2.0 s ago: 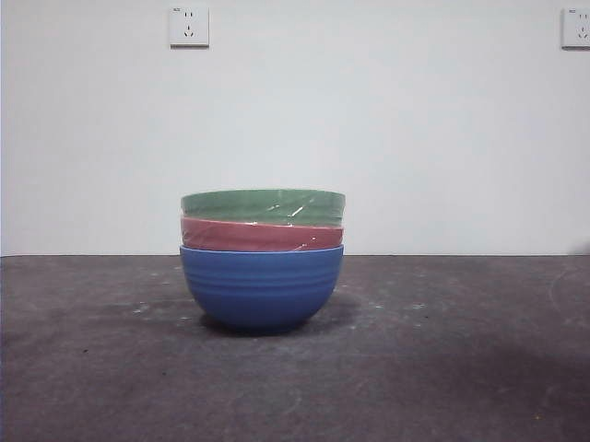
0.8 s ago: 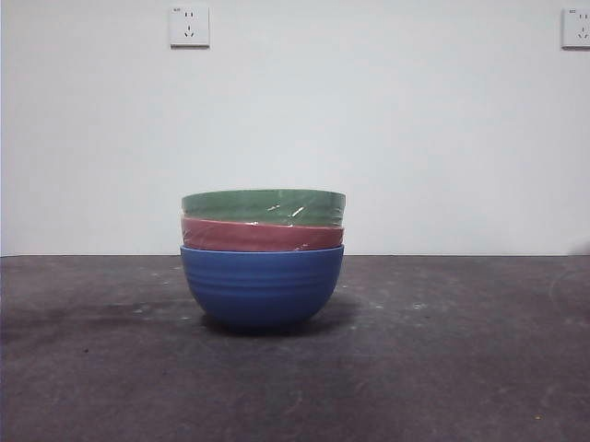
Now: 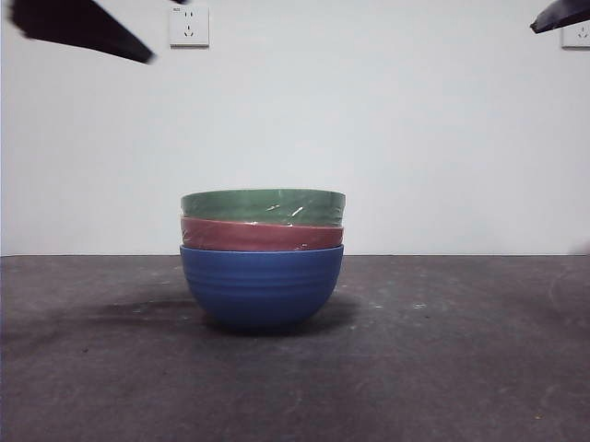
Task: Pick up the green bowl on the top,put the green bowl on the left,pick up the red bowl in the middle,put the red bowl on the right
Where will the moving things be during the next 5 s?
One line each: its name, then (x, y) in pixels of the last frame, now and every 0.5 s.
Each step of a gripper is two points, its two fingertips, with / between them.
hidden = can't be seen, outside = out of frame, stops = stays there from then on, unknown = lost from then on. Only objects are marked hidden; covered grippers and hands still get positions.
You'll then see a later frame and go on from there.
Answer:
green bowl: (264, 234) (264, 234) (264, 234) (243, 198) (152, 57) (61, 177) (78, 299) stops
left gripper: (151, 60)/(183, 2) (254, 117)/(292, 89) (272, 190)/(288, 190) (286, 191)/(295, 195) outside (99, 145)/(108, 151) (120, 258)/(137, 264) (107, 208)/(158, 212) outside outside outside
right gripper: (504, 0)/(532, 29) (497, 0)/(526, 40) (500, 1)/(529, 44) (501, 2)/(530, 46) (500, 2)/(530, 46) (500, 2)/(529, 46) (496, 2)/(526, 45) (474, 0)/(505, 40) (299, 31)/(333, 64) (198, 215)/(238, 214) (215, 234)/(225, 228)

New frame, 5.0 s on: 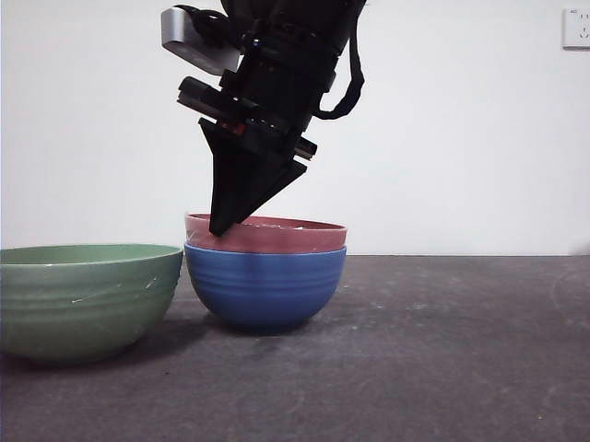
red bowl: (265, 261) (270, 242) (348, 154) (480, 203) (442, 285) (435, 292) stops
right gripper: (216, 234)/(225, 228) (219, 210)/(229, 205) (297, 118)/(306, 114) (418, 167)/(427, 161) (366, 231)/(386, 228) (350, 215)/(383, 216) outside outside outside outside outside

